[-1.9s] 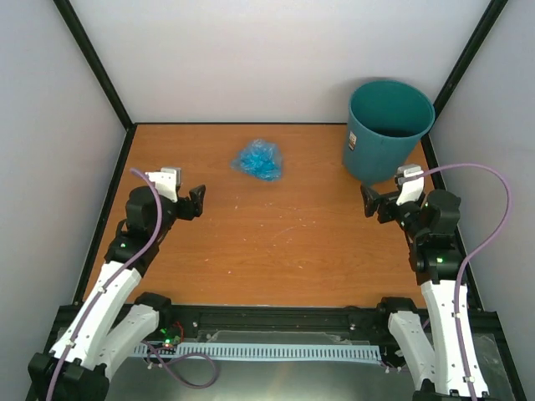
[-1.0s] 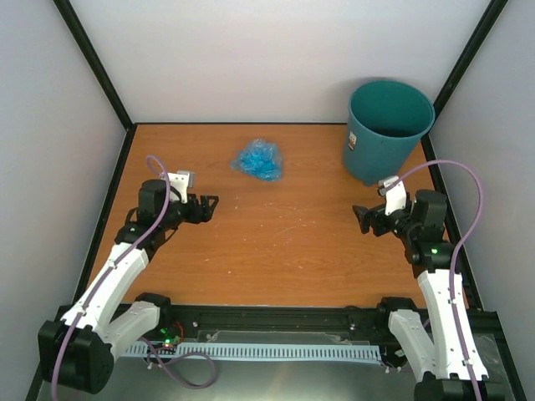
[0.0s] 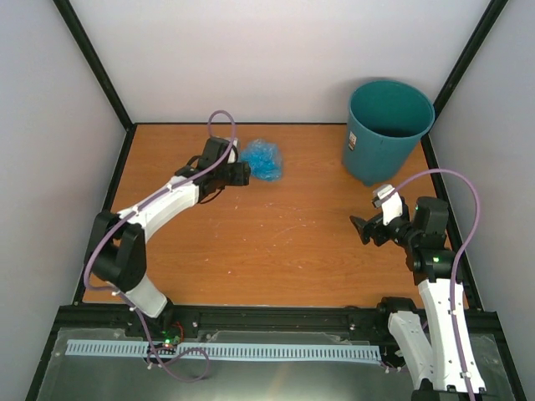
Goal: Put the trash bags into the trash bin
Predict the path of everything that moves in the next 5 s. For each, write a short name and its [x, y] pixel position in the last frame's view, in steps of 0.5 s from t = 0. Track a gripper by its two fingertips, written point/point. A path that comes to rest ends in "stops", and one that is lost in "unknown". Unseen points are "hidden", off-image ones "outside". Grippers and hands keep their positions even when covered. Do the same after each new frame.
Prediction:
blue plastic trash bag: [258, 160] [273, 168] [288, 175] [297, 185] [310, 195] [319, 204] [313, 209] [306, 210] [302, 211] [301, 211] [292, 204]
robot's left gripper: [231, 170]/[249, 171] [243, 161]/[261, 162] [271, 178]/[271, 178] [273, 174]/[273, 174] [299, 205]/[299, 205] [288, 192]/[288, 192] [274, 209]/[280, 208] [251, 232]/[265, 233] [244, 237]/[258, 244] [239, 235]/[254, 243] [232, 232]/[248, 238]
robot's right gripper: [352, 217]/[379, 200] [351, 218]/[378, 201] [351, 219]/[377, 202] [351, 220]/[376, 202] [350, 220]/[375, 203] [351, 220]/[375, 203] [350, 220]/[375, 203] [345, 230]/[362, 210] [328, 248]/[334, 226] [320, 228]/[322, 221] [298, 199]/[298, 198]

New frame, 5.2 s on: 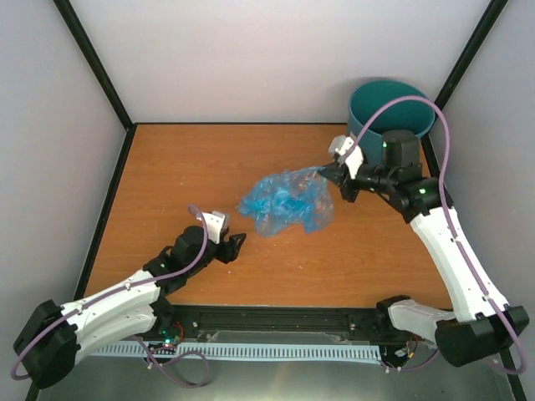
blue plastic trash bag: [288, 200] [295, 226] [302, 241] [304, 242] [304, 237] [303, 199] [302, 166] [292, 223] [295, 231] [301, 228] [301, 226]
robot's left gripper: [229, 229]/[245, 235] [227, 228]/[243, 235] [261, 244]/[268, 254] [288, 260]/[297, 268] [304, 235]/[311, 233] [275, 167]/[275, 167] [258, 233]/[258, 233] [249, 210]/[249, 210] [238, 243]/[255, 251] [261, 263]/[275, 274] [273, 243]/[273, 243]
robot's right gripper: [318, 172]/[318, 172] [332, 219]/[332, 218] [331, 215]/[331, 215] [331, 215]/[332, 215] [331, 216]/[332, 215] [343, 161]/[343, 160] [336, 222]/[336, 222] [336, 219]/[336, 219] [338, 218]/[338, 217] [344, 214]/[344, 214] [339, 235]/[355, 212]

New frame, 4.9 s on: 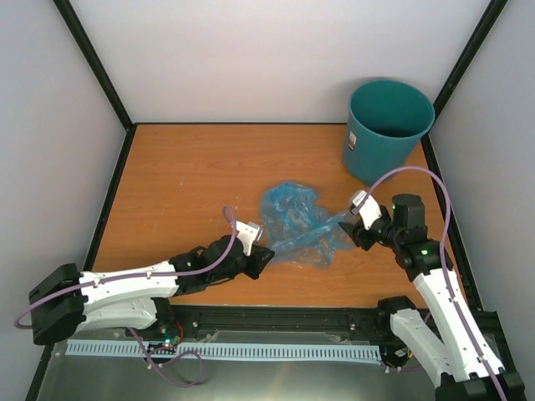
blue plastic trash bag: [302, 226] [301, 226] [301, 226] [303, 225] [306, 225] [308, 225] [308, 225] [306, 223] [327, 179] [321, 129] [309, 174]
robot's left gripper: [270, 251]/[274, 253] [273, 234]/[273, 234] [275, 227]/[276, 227] [264, 214]/[277, 223] [244, 252]/[262, 265] [263, 261]/[278, 275] [290, 257]/[290, 257] [275, 243]/[275, 243] [278, 193]/[278, 193] [278, 212]/[278, 212] [257, 232]/[257, 232]
robot's right gripper: [340, 224]/[355, 209] [337, 243]/[348, 212] [317, 234]/[320, 214] [312, 217]/[312, 216] [328, 211]/[328, 211] [330, 213]/[330, 212] [329, 213]/[330, 213] [330, 211]/[331, 211] [339, 145]/[339, 144] [345, 174]/[345, 174] [343, 206]/[344, 205]

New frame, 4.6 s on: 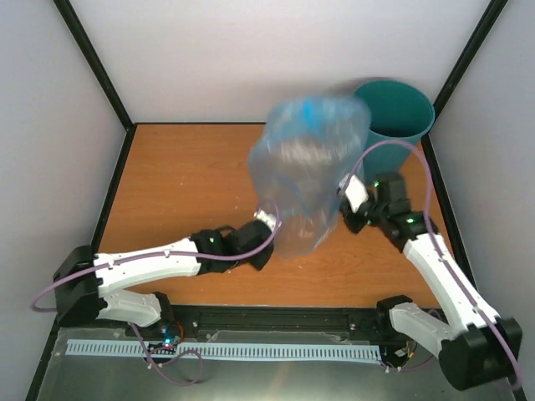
blue plastic trash bag: [308, 167] [310, 176] [312, 186] [300, 124] [280, 188] [280, 210] [284, 215] [289, 216] [293, 221] [296, 227] [286, 229]
robot's left gripper: [265, 242]/[265, 242] [256, 232]/[256, 232] [263, 175]/[263, 175] [248, 181]/[248, 181] [244, 222]/[244, 222] [242, 231]/[242, 231] [246, 232]/[261, 247] [273, 222]/[292, 244] [276, 216]/[301, 237] [272, 204]/[272, 204] [254, 208]/[254, 208]
robot's right gripper: [337, 205]/[337, 205] [342, 206]/[343, 206] [339, 146]/[340, 145] [341, 172]/[342, 172] [330, 211]/[331, 210] [327, 216]/[328, 215] [331, 213]/[331, 212] [333, 200]/[333, 199] [335, 210]/[335, 209] [333, 226]/[346, 205] [325, 181]/[344, 160]

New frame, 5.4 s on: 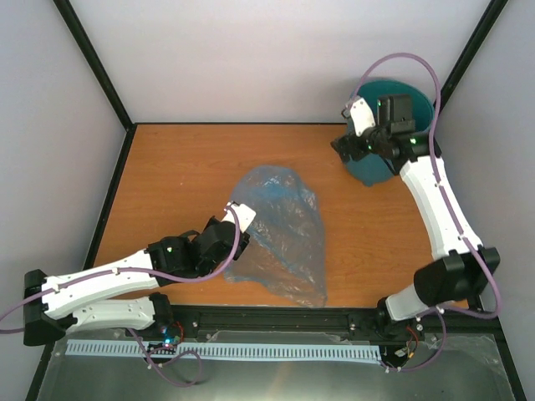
blue plastic trash bag: [278, 236] [276, 237] [275, 237] [275, 237] [275, 237] [274, 238] [270, 239] [262, 242] [259, 242] [255, 242] [253, 241]
teal trash bin: [387, 131] [387, 131] [387, 131] [384, 132] [377, 141] [365, 155] [341, 165] [325, 170] stops
robot's right gripper: [332, 145]/[358, 128] [334, 136]/[359, 122] [339, 130]/[361, 118] [343, 130]/[351, 125] [344, 139]/[346, 138] [334, 158]/[336, 156] [313, 175]/[314, 173] [300, 182]/[301, 180] [296, 189]/[306, 171] [292, 267]/[292, 234] [276, 262]/[282, 224]

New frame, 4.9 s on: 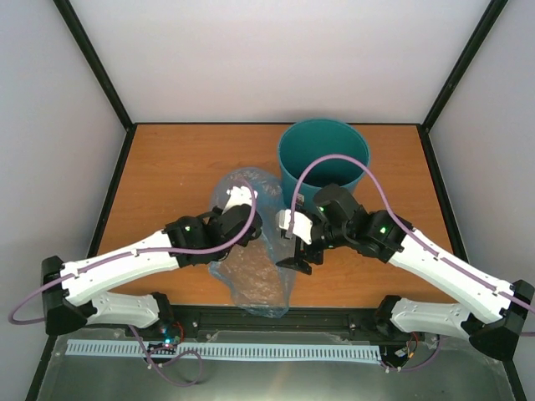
blue plastic trash bag: [252, 241] [256, 240] [260, 241] [267, 246] [271, 242] [276, 221] [289, 193] [320, 170] [350, 152] [351, 141] [339, 133]
robot's left gripper: [240, 211]/[240, 211] [244, 203]/[244, 203] [240, 202]/[240, 202] [242, 205]/[242, 205] [254, 199]/[254, 199] [246, 184]/[246, 184] [283, 151]/[283, 151] [330, 109]/[330, 109] [343, 91]/[343, 91] [313, 80]/[313, 80] [288, 71]/[288, 71]
robot's right gripper: [278, 264]/[282, 226] [268, 259]/[274, 220] [266, 245]/[275, 206] [278, 230]/[288, 197] [282, 231]/[294, 201] [297, 192]/[297, 190] [307, 137]/[308, 136] [345, 91]/[347, 90] [372, 69]/[375, 68] [357, 71]/[362, 68] [316, 116]/[354, 78]

